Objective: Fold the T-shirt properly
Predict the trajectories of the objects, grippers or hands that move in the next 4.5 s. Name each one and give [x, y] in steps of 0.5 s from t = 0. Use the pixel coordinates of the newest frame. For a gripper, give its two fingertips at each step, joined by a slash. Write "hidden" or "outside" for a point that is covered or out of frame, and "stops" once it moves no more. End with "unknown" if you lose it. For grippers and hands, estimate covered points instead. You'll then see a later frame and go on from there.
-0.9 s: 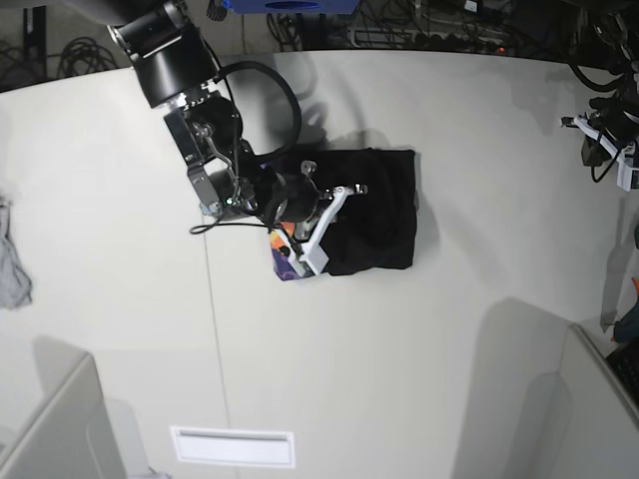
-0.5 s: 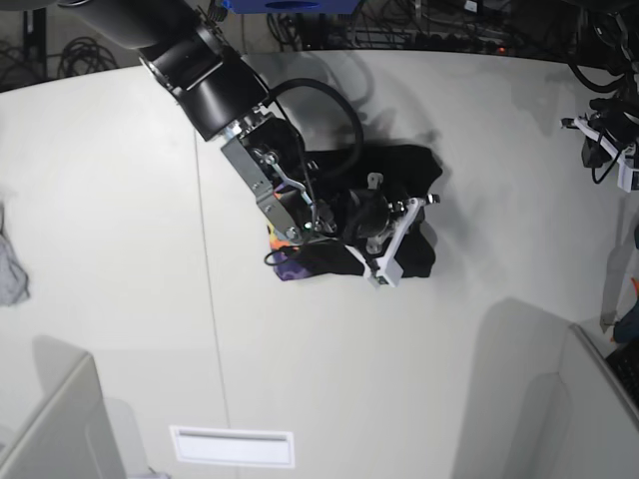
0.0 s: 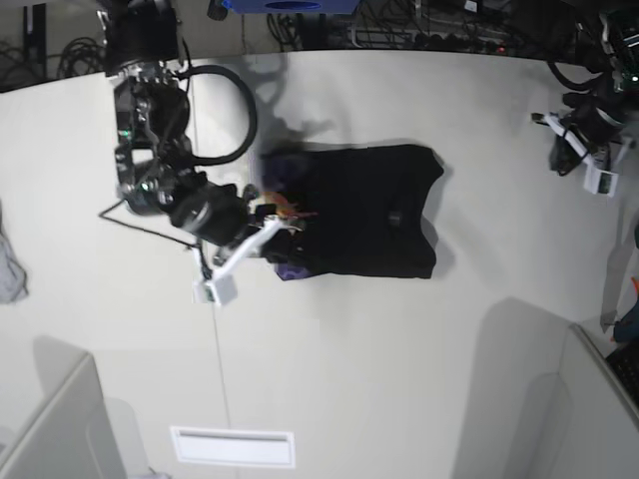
black T-shirt with sun print: [349, 212] [349, 212] [342, 213] [333, 199] [329, 187] stops
robot's left gripper: [552, 168]/[552, 168] [435, 225]/[386, 211] [383, 219]/[370, 219] [384, 235]/[377, 227] [323, 219]/[324, 208] [323, 216]/[324, 206] [318, 266]/[322, 205] [359, 302]/[359, 302] [471, 115]/[471, 115] outside
robot's right gripper: [297, 265]/[297, 265] [193, 190]/[193, 190] [168, 184]/[168, 184] [171, 178]/[171, 178] [171, 176]/[171, 176] [171, 180]/[171, 180] [175, 186]/[175, 186] [159, 154]/[159, 154] [137, 58]/[137, 58] outside

